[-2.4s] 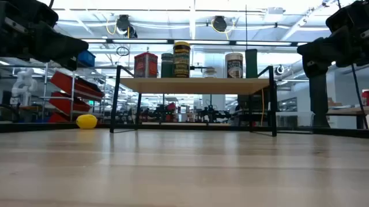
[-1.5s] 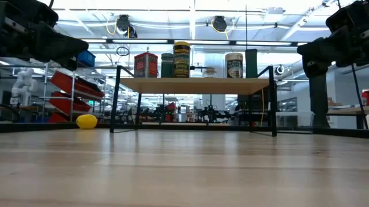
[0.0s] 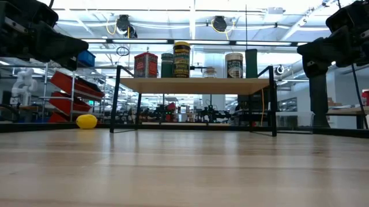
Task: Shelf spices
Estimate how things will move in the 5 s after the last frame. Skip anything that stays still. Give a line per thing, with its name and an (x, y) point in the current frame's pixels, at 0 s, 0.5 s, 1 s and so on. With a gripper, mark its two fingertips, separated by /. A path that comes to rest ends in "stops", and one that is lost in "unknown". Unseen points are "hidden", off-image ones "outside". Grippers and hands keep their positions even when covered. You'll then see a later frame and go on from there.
robot's right gripper: (298, 50)/(298, 50) (298, 50)/(298, 50) (298, 50)/(298, 50) (298, 50)/(298, 50) (298, 50)/(298, 50) (298, 50)/(298, 50) (298, 50)/(298, 50) (298, 50)/(298, 50) (297, 6)/(297, 6) outside outside

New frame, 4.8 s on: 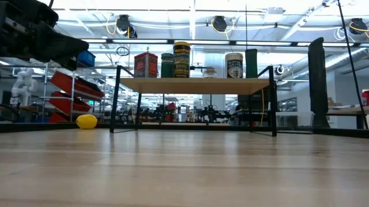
robot's left gripper: (88, 48)/(87, 47) (88, 48)/(86, 47) (90, 17)/(89, 15) outside outside outside outside outside stops
robot's right gripper: outside outside outside outside outside (243, 25)/(243, 25) (253, 36)/(253, 36) (254, 46)/(261, 49) (247, 50)/(265, 53) (245, 54)/(264, 57) (241, 63)/(260, 64)

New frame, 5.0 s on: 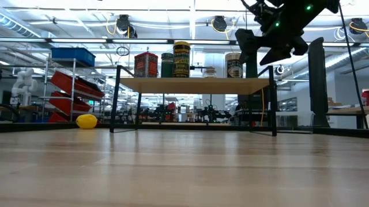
green black pepper tin: (251, 64) (252, 64) (250, 64) (241, 56) (227, 43) (211, 26) (198, 39) (191, 84) (186, 105) (182, 111) (179, 116)
robot's right gripper: (241, 63)/(260, 64) (243, 62)/(257, 63) (246, 62)/(254, 63) (238, 59)/(245, 60) (224, 30)/(229, 33) (213, 6)/(216, 13) (198, 23)/(200, 30) (195, 83)/(196, 85) (179, 89)/(181, 91) (176, 101)/(179, 101) (176, 101)/(179, 101)

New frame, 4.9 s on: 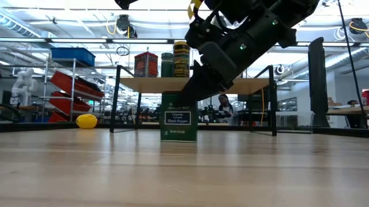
robot's left gripper: outside outside (137, 12)/(135, 9) (143, 31)/(139, 36) (150, 36)/(146, 40) (145, 43)/(137, 49) (150, 58)/(138, 64) (149, 63)/(137, 66) (145, 64)/(136, 66) (144, 57)/(136, 57) (145, 57)/(139, 56)
robot's right gripper: (176, 104)/(179, 104) (184, 68)/(186, 71) (189, 31)/(190, 39) (194, 25)/(193, 35) (195, 22)/(194, 34) (197, 20)/(195, 32) stops

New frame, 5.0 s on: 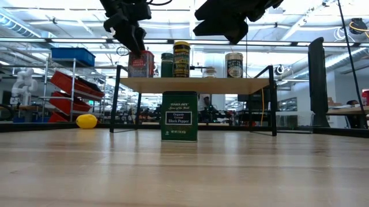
red smoked paprika tin: (141, 64) (141, 64) (140, 64) (164, 32) (187, 1) (200, 32) (213, 63) (226, 94) (224, 100) (222, 108) (218, 117)
robot's left gripper: (145, 57)/(139, 56) (146, 65)/(140, 63) (144, 65)/(139, 63) (153, 32)/(148, 24) outside (220, 42)/(216, 33) (232, 78)/(230, 73) (229, 92)/(229, 91) (226, 99)/(226, 98) (226, 107)/(225, 107) (221, 112)/(220, 112)
robot's right gripper: (198, 18)/(195, 32) (198, 18)/(195, 31) (198, 18)/(195, 32) (211, 5)/(207, 21) outside outside outside outside outside outside outside

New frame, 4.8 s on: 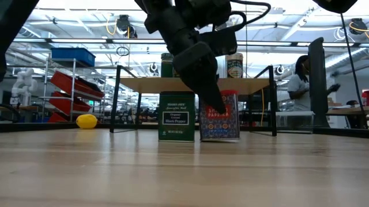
green black pepper tin: (176, 117) (175, 117) (175, 117) (175, 117) (175, 117) (167, 116) stops
red smoked paprika tin: (219, 116) (216, 117) (216, 117) (216, 117) (216, 117) (205, 117) stops
robot's left gripper: (223, 111)/(223, 112) (221, 112)/(220, 112) (219, 70)/(219, 61) (187, 3)/outside (172, 11)/(173, 8) (168, 25)/(170, 22) (166, 28)/(168, 28) (164, 38)/(167, 35) (168, 54)/(171, 52) (167, 59)/(169, 55) (169, 62)/(170, 60)
robot's right gripper: outside outside outside/(293, 13) (256, 67)/(255, 70) (244, 96)/(244, 96) (228, 114)/(228, 114) (245, 107)/(245, 107) (265, 55)/(265, 55) (265, 49)/(265, 49) (263, 48)/(263, 48) (262, 47)/(262, 47)

